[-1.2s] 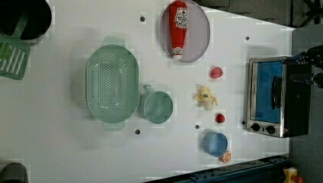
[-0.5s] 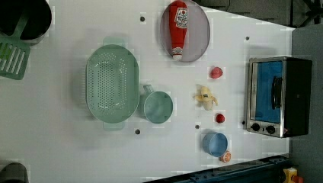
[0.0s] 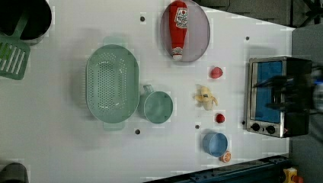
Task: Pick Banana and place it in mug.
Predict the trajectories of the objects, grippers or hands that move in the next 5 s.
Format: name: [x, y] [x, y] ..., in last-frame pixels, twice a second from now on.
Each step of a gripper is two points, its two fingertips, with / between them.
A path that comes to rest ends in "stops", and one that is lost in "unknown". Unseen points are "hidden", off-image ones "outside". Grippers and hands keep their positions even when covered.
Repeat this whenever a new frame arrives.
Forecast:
plush peeled banana: [206, 98] [206, 99] [205, 101] [205, 101] [207, 96] [224, 98] [252, 101] [292, 102] [246, 111] [197, 121] [166, 122]
black robot gripper: [253, 86]/[265, 106] [235, 90]/[247, 107] [217, 93]/[228, 108] [202, 95]/[212, 108] [203, 91]/[213, 99] [220, 92]/[232, 100] [248, 92]/[263, 103] [289, 91]/[308, 105] [243, 101]/[260, 114] [194, 112]/[208, 123] [163, 113]/[175, 126]

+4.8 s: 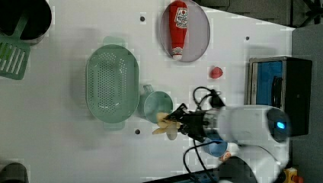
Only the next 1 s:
plush peeled banana: [168, 126] [162, 117] [157, 108]
black robot gripper: [165, 118]/[177, 128] [161, 107]/[173, 122] [174, 97]/[186, 118]

